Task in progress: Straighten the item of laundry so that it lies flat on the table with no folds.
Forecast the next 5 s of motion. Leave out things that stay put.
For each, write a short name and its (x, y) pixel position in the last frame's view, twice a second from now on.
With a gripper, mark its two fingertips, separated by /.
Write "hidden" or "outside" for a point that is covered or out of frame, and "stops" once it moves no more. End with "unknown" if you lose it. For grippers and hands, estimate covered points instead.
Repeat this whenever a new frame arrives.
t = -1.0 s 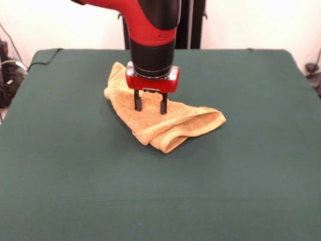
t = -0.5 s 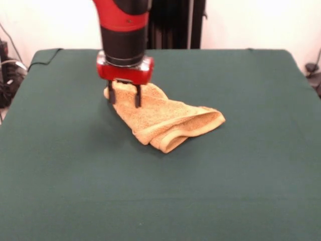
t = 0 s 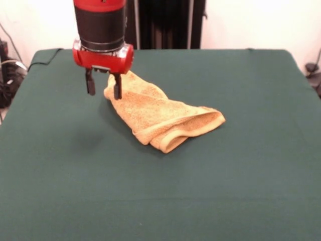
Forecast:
gripper: (117, 99)/(99, 96) (116, 83)/(97, 80) (110, 86)/(90, 82) (105, 97)/(84, 93) (108, 103)/(87, 99) (120, 105)/(99, 102) (137, 109)/(116, 106) (150, 114)/(128, 112) (152, 130)/(131, 127) (152, 138)/(133, 135) (158, 138)/(139, 135)

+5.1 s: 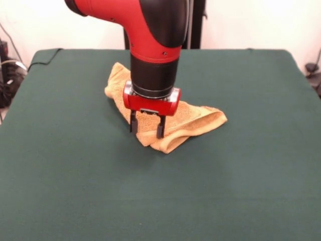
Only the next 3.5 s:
orange towel: (159, 113) (159, 113) (159, 113) (159, 113) (158, 111) (154, 111) (154, 109) (152, 105)
gripper: (157, 138)/(138, 135) (152, 137)/(150, 136) (151, 137)/(151, 137) (151, 135)/(151, 135) (148, 119)/(148, 119) (136, 101)/(136, 101) (141, 91)/(141, 91) (137, 83)/(137, 83)

